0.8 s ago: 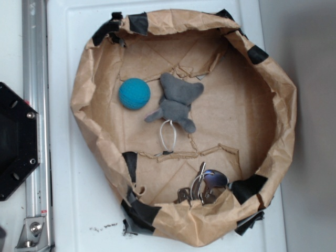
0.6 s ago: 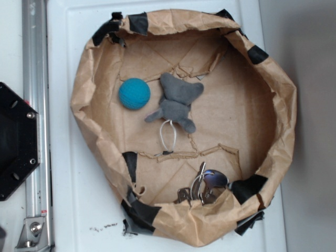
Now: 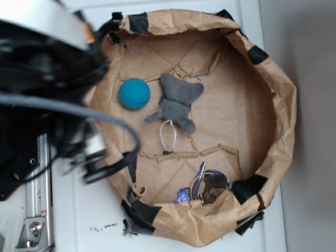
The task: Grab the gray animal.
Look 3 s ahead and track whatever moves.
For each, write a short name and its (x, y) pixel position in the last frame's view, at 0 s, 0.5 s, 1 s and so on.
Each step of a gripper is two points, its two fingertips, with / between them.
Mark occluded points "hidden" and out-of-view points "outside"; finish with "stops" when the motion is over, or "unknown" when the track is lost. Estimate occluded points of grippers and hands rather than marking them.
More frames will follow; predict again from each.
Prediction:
gray plush animal: (176, 101) (176, 101) (176, 101) (176, 101) (193, 97) (197, 83) (187, 82)
blue ball: (134, 93) (134, 93) hidden hidden hidden hidden (160, 119)
black robot gripper: (76, 79)/(60, 134) (120, 68)/(104, 119) (144, 69)/(129, 116) (176, 75)/(164, 120) (198, 83)/(191, 110) (199, 79)/(192, 98) (180, 77)/(172, 101)

